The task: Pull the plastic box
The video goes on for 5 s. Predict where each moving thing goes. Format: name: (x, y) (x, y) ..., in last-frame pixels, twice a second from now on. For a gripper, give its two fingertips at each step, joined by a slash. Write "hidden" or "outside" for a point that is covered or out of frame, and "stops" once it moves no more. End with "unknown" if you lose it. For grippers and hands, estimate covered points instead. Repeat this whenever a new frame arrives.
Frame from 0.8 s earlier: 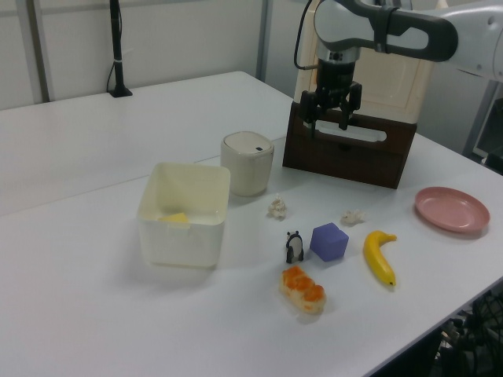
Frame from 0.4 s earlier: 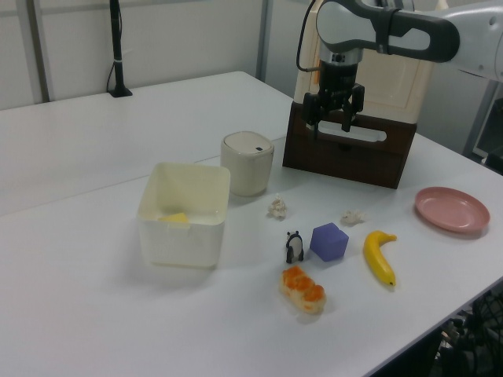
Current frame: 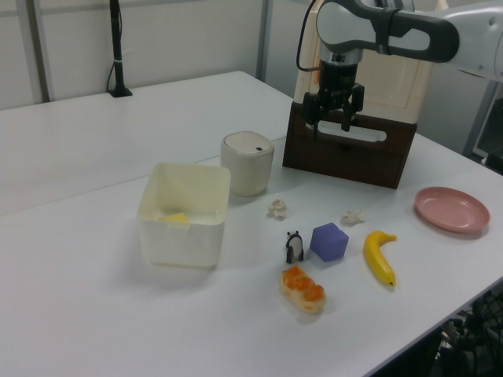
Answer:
translucent plastic box: (185, 214) (185, 214) (185, 214) (185, 214) (185, 214) (185, 214) (185, 214) (185, 214) (186, 214) (202, 216) (214, 217)
gripper: (345, 131)/(314, 138) (345, 132)/(314, 140) (344, 136)/(314, 144) (340, 140)/(311, 149) (298, 136)/(275, 149) (254, 154)/(239, 173) (224, 170)/(210, 192) (219, 178)/(209, 201) (224, 183)/(221, 206) (238, 189)/(239, 210) (256, 179)/(259, 199)

